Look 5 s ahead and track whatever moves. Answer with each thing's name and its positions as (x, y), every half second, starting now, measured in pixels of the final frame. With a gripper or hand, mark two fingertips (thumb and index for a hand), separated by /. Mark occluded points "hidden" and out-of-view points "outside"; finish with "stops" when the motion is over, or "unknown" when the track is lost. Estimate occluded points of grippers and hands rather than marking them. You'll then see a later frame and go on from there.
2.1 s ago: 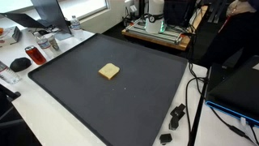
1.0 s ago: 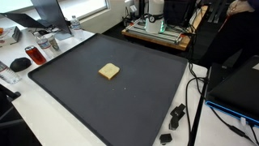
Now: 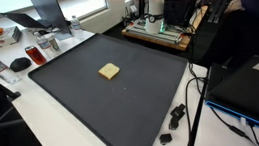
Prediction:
gripper: outside outside outside outside outside (112, 2)/(118, 2) (109, 9)/(114, 9) (110, 10)/(115, 10) (114, 28)/(119, 29) (110, 47)/(114, 49) (110, 57)/(113, 60)

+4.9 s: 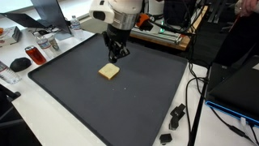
human hand: (240, 11)/(242, 16) (239, 17)/(240, 23) (240, 19)/(228, 27) (220, 15)/(210, 20) (208, 12)/(199, 16) outside outside outside outside outside outside
gripper: (111, 56)/(113, 59) (109, 65)/(111, 68) (111, 72)/(113, 75) (104, 73)/(106, 76) (93, 69)/(95, 71) (90, 67)/(92, 69) (91, 68)/(93, 69) (87, 65)/(88, 66) (91, 61)/(92, 61) (98, 55)/(99, 55) (101, 53)/(102, 54)

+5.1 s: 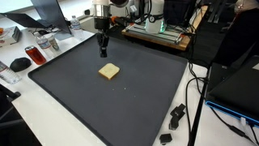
gripper: (102, 53)/(103, 54) (109, 54)/(110, 55) (108, 54)/(110, 56) (112, 56)/(115, 58) (115, 52)/(117, 55) (113, 53)/(116, 55) (107, 56)/(109, 58) (104, 56)/(106, 57) (105, 56)/(107, 58) (104, 60)/(106, 62) (106, 65)/(108, 67)

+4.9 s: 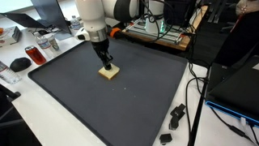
gripper: (105, 65)/(107, 66) (107, 68)/(109, 70) (106, 70)/(109, 72) (107, 71)/(109, 73) (107, 71)/(109, 73) (106, 71)/(108, 73) (105, 72)/(107, 74) stops

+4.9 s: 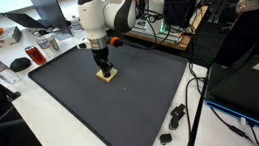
gripper: (105, 73)/(107, 75) (105, 73)/(108, 75) (105, 73)/(107, 75) (105, 74)/(107, 75) (105, 74)/(107, 75) (105, 73)/(107, 75) (104, 73)/(107, 74) (101, 66)/(104, 68) (100, 60)/(103, 62) (102, 60)/(105, 61) (106, 62)/(109, 64)

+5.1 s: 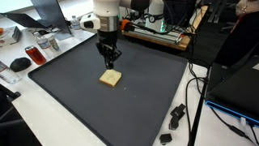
gripper: (107, 63)/(110, 65) (109, 67)/(112, 70) (112, 71)/(115, 74) (111, 71)/(113, 74) (110, 67)/(112, 70) (113, 69)/(115, 73) (114, 75)/(116, 79) (110, 76)/(112, 80) (105, 76)/(108, 79) (101, 74)/(104, 77) (95, 74)/(98, 76)

